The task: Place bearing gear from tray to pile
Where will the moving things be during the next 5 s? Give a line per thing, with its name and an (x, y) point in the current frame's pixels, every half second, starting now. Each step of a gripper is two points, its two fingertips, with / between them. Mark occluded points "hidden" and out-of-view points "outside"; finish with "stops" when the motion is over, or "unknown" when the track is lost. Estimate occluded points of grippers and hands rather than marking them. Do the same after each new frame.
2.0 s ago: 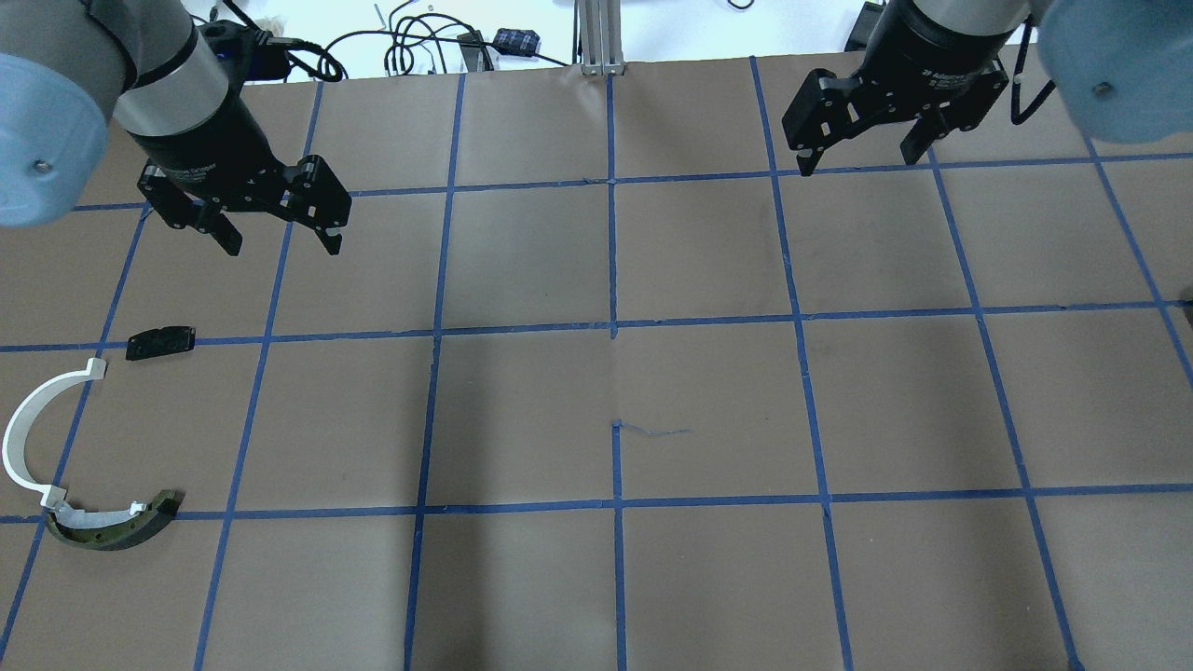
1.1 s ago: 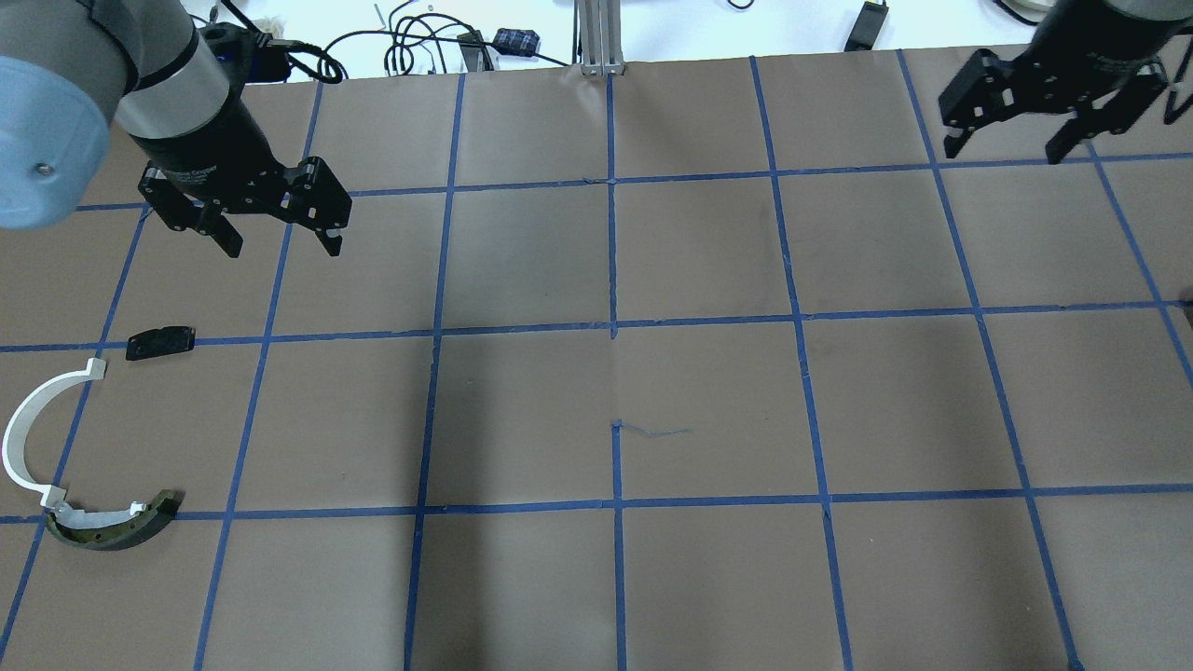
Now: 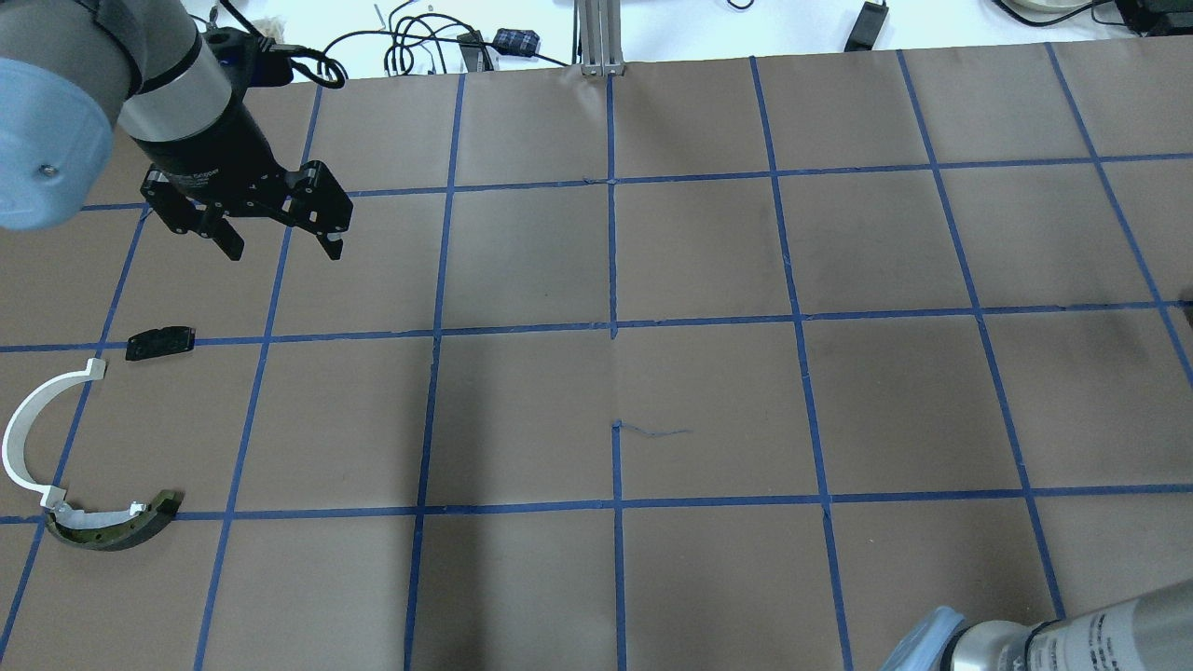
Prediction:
small black bearing gear: hidden hidden hidden hidden hidden hidden hidden hidden (820, 270) (614, 364) (567, 398)
robot's right gripper: outside outside outside outside outside outside outside (1181, 240)/outside (866, 256)/(884, 254) (617, 365)/(634, 363) (572, 391)/(597, 389)

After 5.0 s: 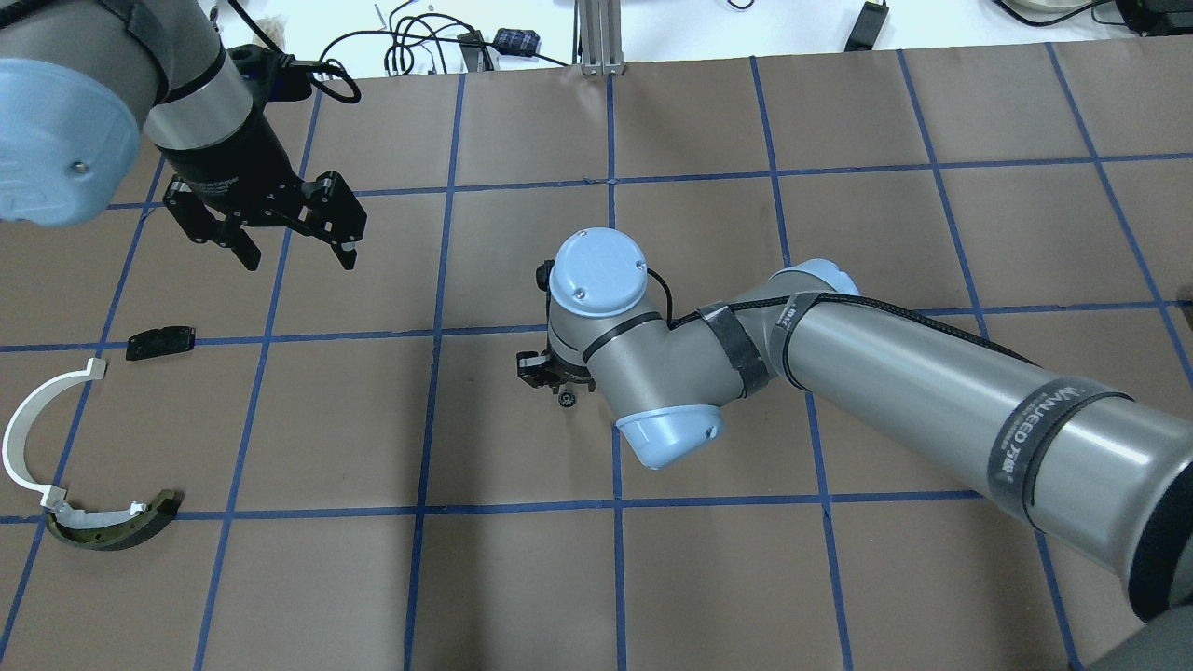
small black bearing gear: (567, 399) (567, 399) (567, 399) (567, 399) (567, 399) (567, 399) (562, 393) (449, 319) (252, 302) (119, 354) (108, 385)
robot's left gripper: (262, 265)/(350, 264) (344, 290)/(423, 294) (459, 312)/(531, 321) (516, 357)/(582, 371) (529, 383)/(592, 398) (542, 394)/(583, 404) (556, 395)/(573, 398) (472, 324)/(489, 326) (248, 295)/(265, 297) (120, 361)/(135, 362) (102, 387)/(118, 389)
robot's right gripper: (572, 390)/(597, 388) (682, 297)/(752, 292) (981, 254)/(1056, 241) outside outside outside outside outside outside outside (1084, 206)/(1103, 204)

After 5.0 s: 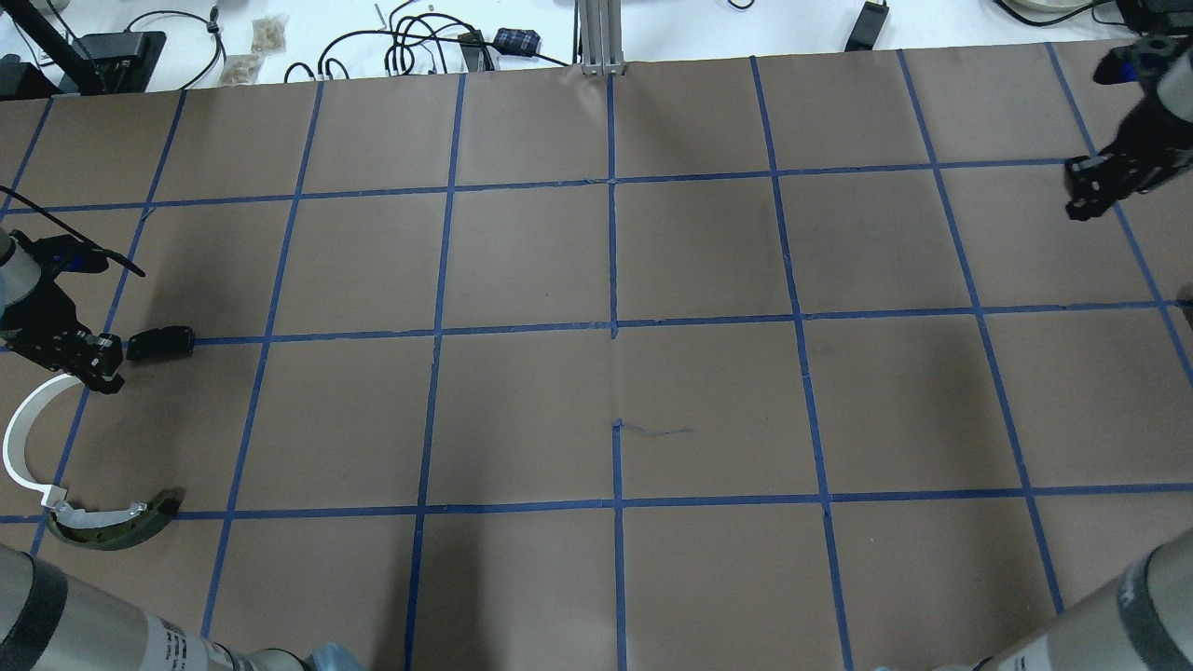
small black bearing gear: (108, 386) (123, 393) (132, 397) (132, 397) (132, 397) (132, 397) (132, 397) hidden hidden hidden hidden
small black bearing gear: (1079, 213) (789, 282) (571, 356) (542, 382) stops
robot's left gripper: (102, 388)/(118, 389) (112, 394)/(127, 395) (96, 394)/(136, 397) (84, 362)/(144, 369) (141, 299)/(205, 312) (286, 270)/(354, 277) (441, 299)/(509, 303) (500, 343)/(566, 347) (509, 371)/(572, 375) (512, 379)/(568, 382) (529, 384)/(553, 386)
robot's right gripper: (1080, 206)/(1099, 204) (745, 264)/(763, 267) (568, 361)/(585, 365) (551, 373)/(582, 379) (691, 276)/(767, 279) (793, 239)/(893, 239) (801, 208)/(903, 200) (802, 184)/(899, 172) (815, 181)/(913, 168) stops

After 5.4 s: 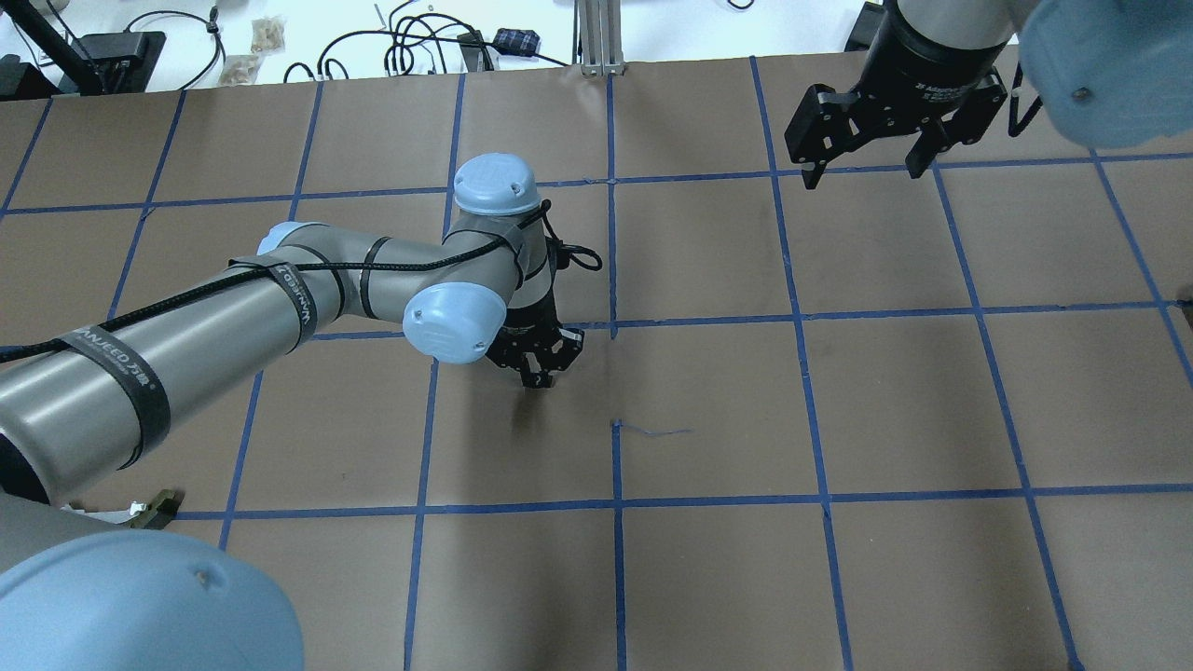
small black bearing gear: (539, 380) (451, 337) (283, 317) (166, 344) (150, 375) (145, 388) stops
robot's left gripper: (529, 381)/(547, 382) (443, 331)/(461, 332) (271, 314)/(287, 316) (165, 350)/(181, 353) (142, 377)/(158, 380) (136, 389)/(151, 392) (133, 392)/(149, 395) (130, 398)/(146, 400) (110, 391)/(161, 399) (107, 347)/(173, 354) (167, 259)/(243, 265)

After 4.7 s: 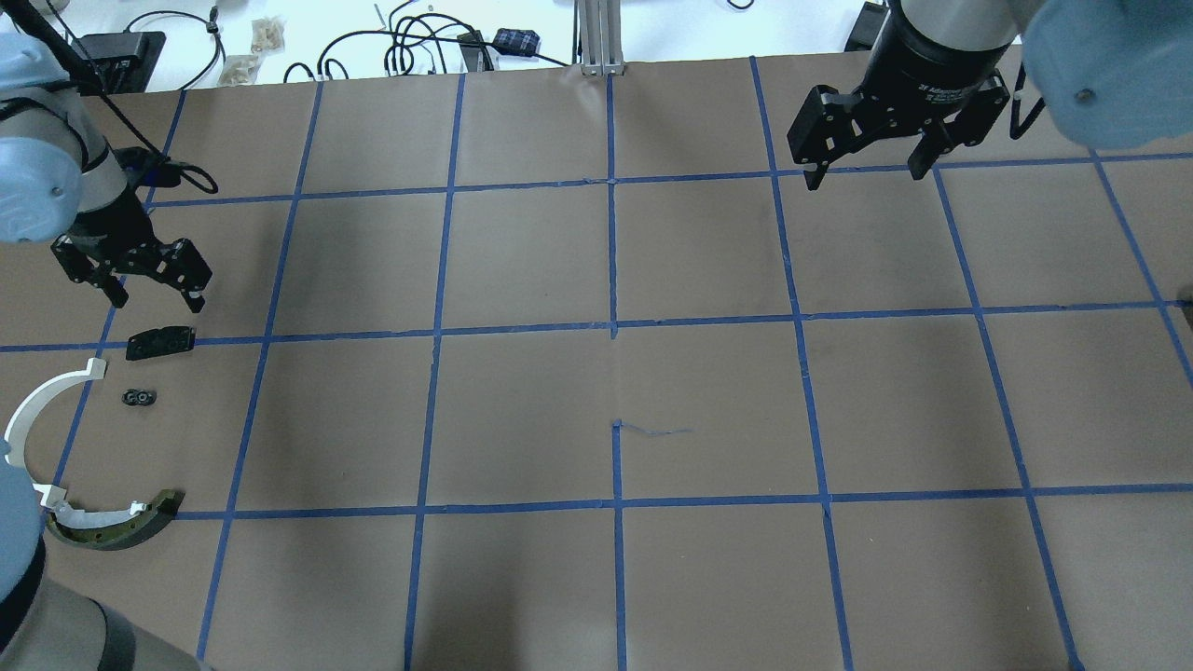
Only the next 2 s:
robot's left gripper: (127, 308)/(197, 312) (198, 238)/(279, 245) (214, 240)/(306, 248) (265, 247)/(356, 248) (264, 254)/(354, 255)

